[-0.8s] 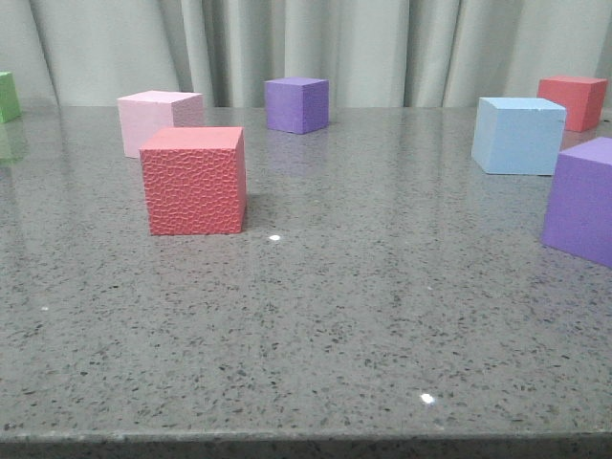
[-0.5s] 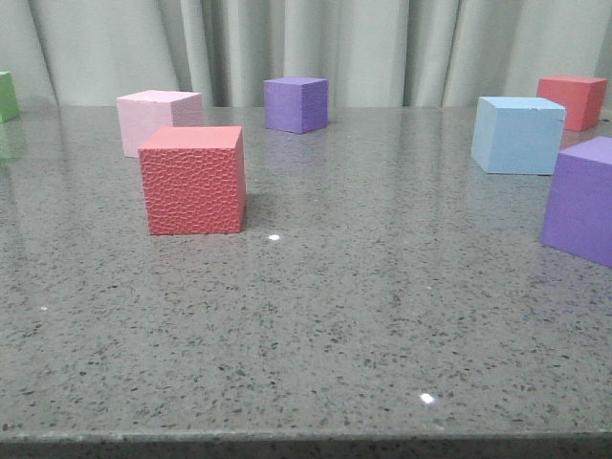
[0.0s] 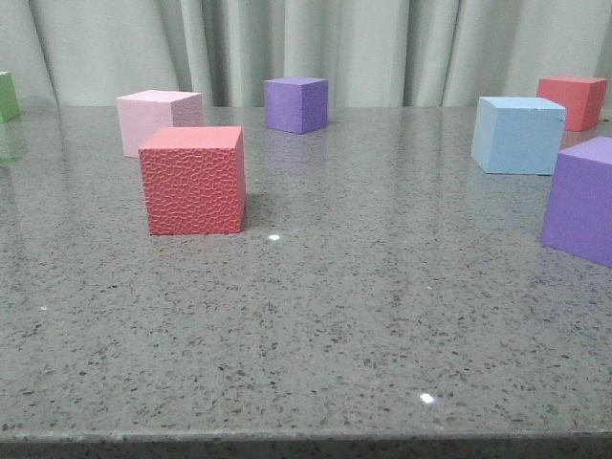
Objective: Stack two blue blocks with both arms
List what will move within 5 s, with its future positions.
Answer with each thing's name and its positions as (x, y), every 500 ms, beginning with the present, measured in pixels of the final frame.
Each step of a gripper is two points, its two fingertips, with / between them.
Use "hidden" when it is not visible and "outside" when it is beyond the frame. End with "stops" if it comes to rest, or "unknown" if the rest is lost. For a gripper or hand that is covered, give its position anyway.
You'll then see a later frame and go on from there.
light blue block: (517, 135) (517, 135) (517, 135) (517, 135) (517, 135) (517, 135) (517, 135) (517, 135) (517, 135) (517, 135) (509, 125)
robot's right gripper: outside outside outside outside outside outside outside outside (492, 60)/(563, 75) (475, 117)/(542, 130) (481, 118)/(534, 129)

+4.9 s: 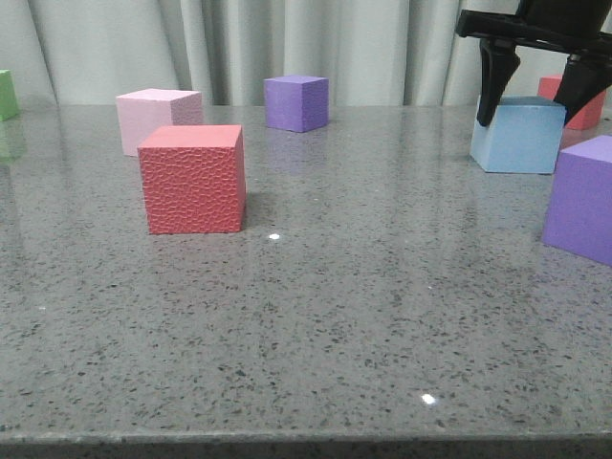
light blue block: (517, 135) (477, 86) (411, 48) (320, 74) (295, 103) (292, 123) (289, 130) stops
robot's right gripper: (481, 118)/(534, 129) (477, 106)/(529, 116) (372, 23)/(423, 39) (279, 53)/(330, 70) (265, 88)/(313, 104) (264, 104)/(311, 119) (254, 106)/(317, 126) (254, 18)/(321, 44) outside outside outside

